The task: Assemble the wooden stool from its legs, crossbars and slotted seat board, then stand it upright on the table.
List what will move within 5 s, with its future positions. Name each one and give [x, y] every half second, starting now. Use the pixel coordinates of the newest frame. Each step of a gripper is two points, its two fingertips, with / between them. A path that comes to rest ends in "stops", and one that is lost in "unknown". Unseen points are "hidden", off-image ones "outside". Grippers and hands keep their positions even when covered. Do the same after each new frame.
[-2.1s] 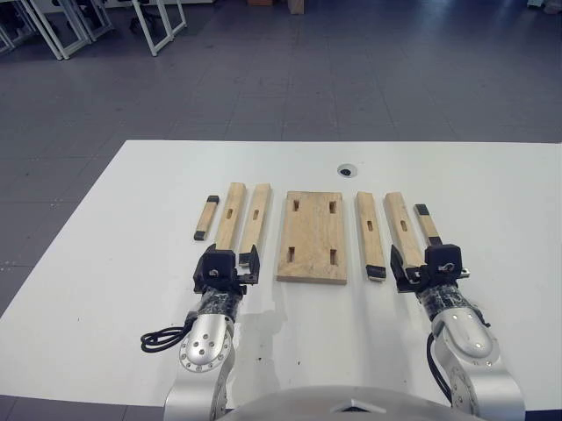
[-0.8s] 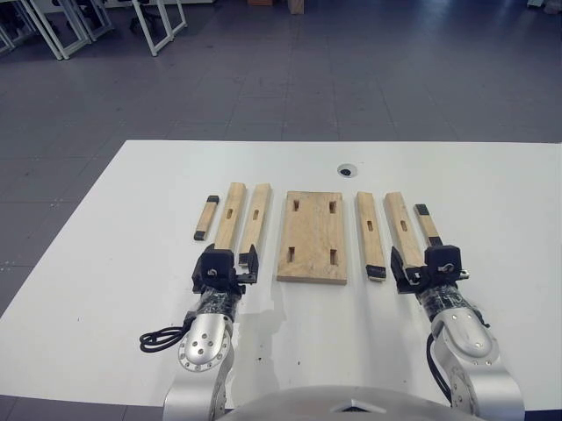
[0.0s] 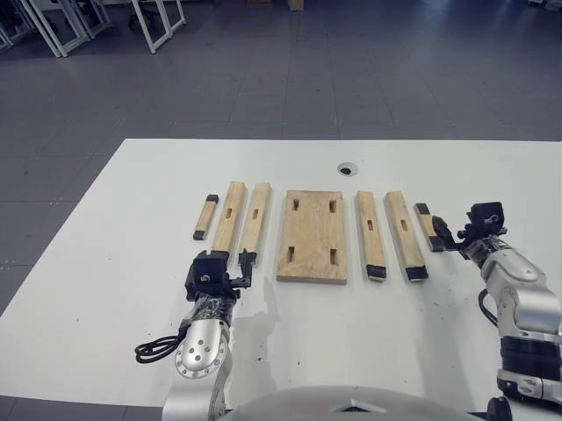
short wooden crossbar with black ends: [429, 227] [429, 227] [431, 225] [394, 193] [337, 175] [313, 184] [311, 193] [288, 188] [204, 181] [216, 184] [220, 189]
left gripper: [205, 251]/[245, 249] [206, 248]/[247, 246] [211, 248]/[251, 247] [261, 210]/[283, 209] [312, 181]/[323, 180] [315, 174]/[326, 174] [303, 169]/[313, 168] [281, 164]/[290, 163] [190, 153]/[204, 161] [204, 158]/[216, 165] [209, 163]/[221, 170]
right gripper: [434, 217]/[470, 213] [422, 240]/[455, 237] [429, 239]/[442, 236] [396, 209]/[408, 205] [343, 196]/[355, 190] [321, 207]/[333, 198] [319, 217]/[333, 207] [329, 222]/[351, 208] [356, 230]/[390, 220] stops

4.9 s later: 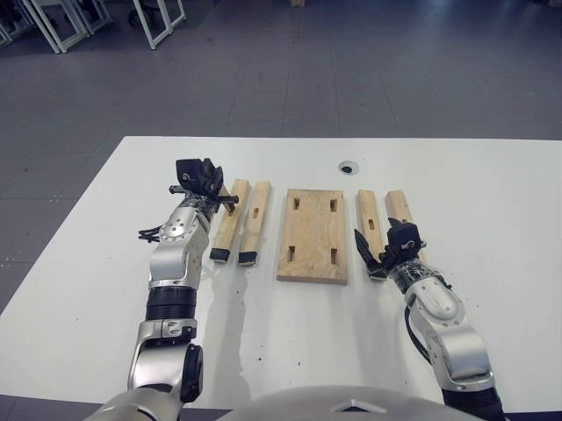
short wooden crossbar with black ends: [220, 187] [223, 196] [221, 208] [215, 221] [213, 223] [212, 223] [212, 223] [212, 223] [212, 223] [212, 223] [199, 193]
slotted wooden stool leg: [230, 220] [233, 226] [231, 235] [227, 247] [225, 249] [225, 249] [225, 249] [225, 249] [225, 249] [225, 249] [218, 219]
left gripper: [208, 160]/[220, 168] [214, 174]/[225, 179] [211, 187]/[221, 192] [200, 202]/[211, 205] [194, 203]/[214, 203] [181, 188]/[214, 185] [157, 137]/[198, 137] [178, 176]/[220, 175] [191, 233]/[233, 232] [204, 277]/[241, 275] [202, 246]/[229, 243]
right gripper: [355, 229]/[389, 218] [355, 229]/[389, 218] [355, 229]/[389, 218] [356, 230]/[389, 218] [355, 230]/[389, 218] [355, 230]/[389, 219] [354, 230]/[387, 219] [354, 230]/[388, 220] [357, 233]/[391, 223] [360, 235]/[394, 224] [365, 219]/[400, 210]

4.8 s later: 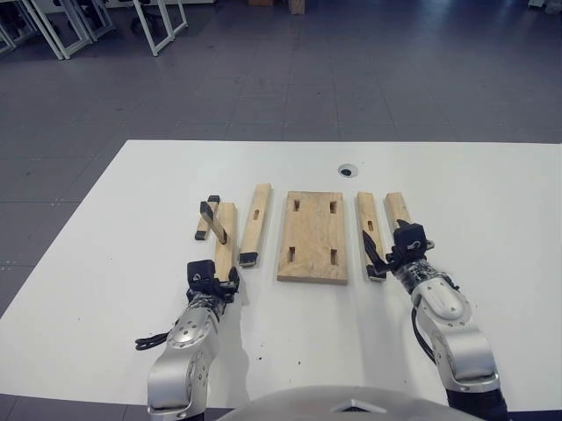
short wooden crossbar with black ends: [212, 223] [180, 148] [279, 111] [301, 125] [321, 134] [335, 129] [350, 125] [355, 145] [354, 182] [353, 219] [340, 216]
slotted wooden stool leg: [225, 249] [207, 174] [332, 133] [358, 149] [381, 161] [389, 157] [396, 152] [399, 170] [398, 203] [397, 235] [383, 228]
slotted wooden seat board: [313, 236] [313, 236] [313, 236] [313, 236] [312, 237] [310, 243] [307, 249] [303, 264] [297, 285] [291, 307] [293, 298]
left gripper: [208, 268]/[234, 268] [192, 211]/[220, 206] [299, 187]/[316, 187] [309, 205]/[327, 209] [313, 223]/[332, 231] [299, 242]/[313, 252] [285, 260]/[294, 272] [270, 272]/[280, 284] [255, 279]/[269, 290] [240, 286]/[258, 296] [245, 277]/[261, 291]
right gripper: [364, 231]/[398, 220] [368, 201]/[404, 194] [335, 118]/[335, 150] [337, 145]/[333, 161] [341, 165]/[335, 168] [350, 159]/[351, 160] [360, 152]/[366, 152] [362, 171]/[372, 168] [360, 206]/[372, 201] [358, 242]/[371, 233] [346, 238]/[362, 227]

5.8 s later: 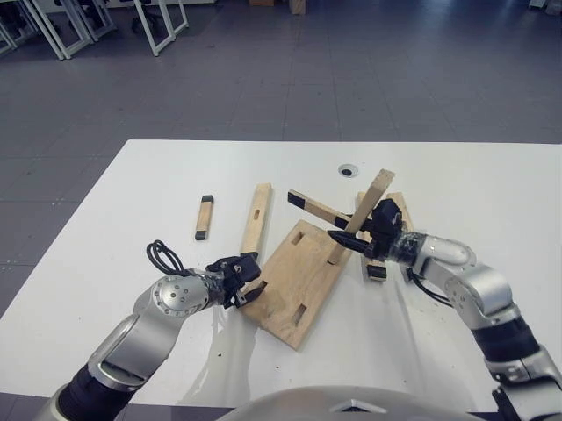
short wooden crossbar with black ends: [320, 210] [324, 199] [331, 198] [330, 196] [332, 192] [322, 190] [299, 186] stops
slotted wooden stool leg: [361, 218] [365, 202] [373, 203] [372, 199] [374, 193] [363, 187] [335, 171] stops
slotted wooden stool leg: [406, 235] [406, 235] [406, 235] [406, 235] [406, 235] [406, 235] [406, 235] [406, 235] [404, 235] [383, 129] [338, 163]
slotted wooden seat board: [297, 283] [303, 275] [306, 275] [307, 274] [311, 271] [313, 269] [318, 265] stops
left gripper: [255, 263]/[266, 283] [256, 263]/[274, 278] [258, 262]/[277, 276] [255, 253]/[278, 269] [242, 253]/[270, 269] [237, 272]/[263, 288] [263, 274]/[289, 290] [254, 253]/[282, 268] [261, 241]/[288, 256] [301, 207]/[311, 215] [300, 205]/[308, 211]
right gripper: [328, 232]/[348, 217] [334, 219]/[351, 205] [347, 225]/[364, 203] [373, 260]/[390, 227] [353, 273]/[369, 239] [350, 271]/[366, 236] [348, 243]/[365, 209] [401, 246]/[437, 239] [402, 260]/[426, 254] [384, 181]/[407, 179] [354, 221]/[373, 212]

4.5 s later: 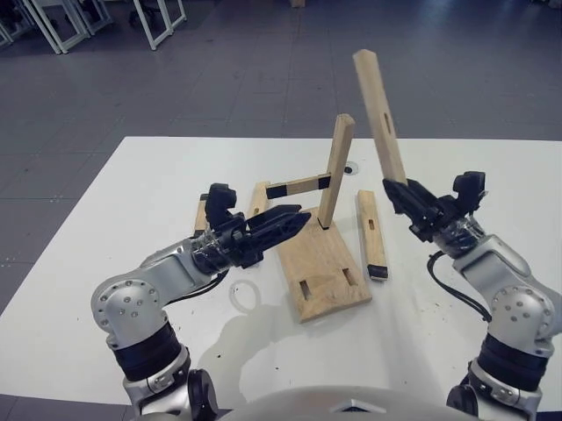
short wooden crossbar with black ends: [299, 186] [299, 186] [299, 186] [299, 186] [299, 186] [299, 186] [304, 191] [313, 197] [314, 197] stops
slotted wooden stool leg: [335, 171] [335, 171] [335, 171] [335, 171] [335, 171] [335, 171] [342, 175] [351, 180] stops
slotted wooden stool leg: [383, 129] [338, 163] [293, 197] [287, 213] [282, 212] [245, 201] [243, 196] [246, 199] [259, 205] [261, 201] [268, 200]
slotted wooden seat board: [318, 265] [318, 265] [318, 265] [318, 265] [318, 265] [318, 265] [324, 270] [335, 278] [338, 277] stops
left gripper: [301, 207]/[311, 215] [300, 205]/[308, 211] [299, 204]/[305, 207] [294, 209]/[300, 212] [288, 208]/[295, 212] [252, 202]/[263, 212] [250, 198]/[264, 209] [252, 201]/[266, 212] [263, 204]/[277, 216] [264, 201]/[279, 214] [273, 200]/[285, 213]
right gripper: [384, 181]/[407, 179] [354, 221]/[373, 212] [325, 261]/[340, 244] [324, 276]/[335, 255] [337, 271]/[347, 249] [357, 268]/[380, 247] [359, 283]/[380, 258] [370, 291]/[386, 261] [371, 288]/[388, 258] stops

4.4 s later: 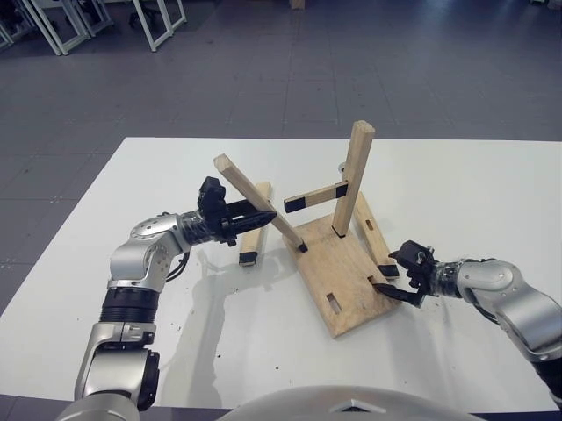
short wooden crossbar with black ends: [316, 196] [318, 196] [319, 196] [321, 195] [323, 194] [324, 194] [324, 195] [325, 196] [337, 200] [345, 203] [344, 203]
slotted wooden stool leg: [353, 178] [355, 178] [357, 179] [359, 178] [361, 178] [362, 178] [363, 178] [364, 177] [378, 184] [387, 189] [386, 189]
slotted wooden stool leg: [260, 202] [267, 200] [273, 198] [278, 196] [283, 195] [285, 194] [284, 194] [284, 195] [296, 195] [305, 196] [303, 196]
slotted wooden seat board: [340, 275] [340, 275] [341, 275] [341, 274] [341, 273] [341, 272] [342, 272] [343, 271] [348, 275] [352, 278] [351, 279]
left gripper: [263, 201]/[278, 214] [271, 200]/[283, 213] [279, 199]/[289, 213] [284, 197]/[293, 212] [288, 196]/[297, 210] [290, 196]/[299, 211] [289, 198]/[299, 213] [289, 199]/[299, 215] [301, 200]/[310, 216] [306, 180]/[317, 194] [295, 129]/[315, 135]
right gripper: [373, 285]/[389, 255] [372, 284]/[388, 255] [372, 284]/[388, 255] [371, 282]/[387, 254] [371, 281]/[386, 252] [370, 260]/[385, 236] [366, 225]/[382, 209] [363, 189]/[380, 182] [353, 249]/[360, 230] [343, 298]/[345, 268] [337, 294]/[342, 265]

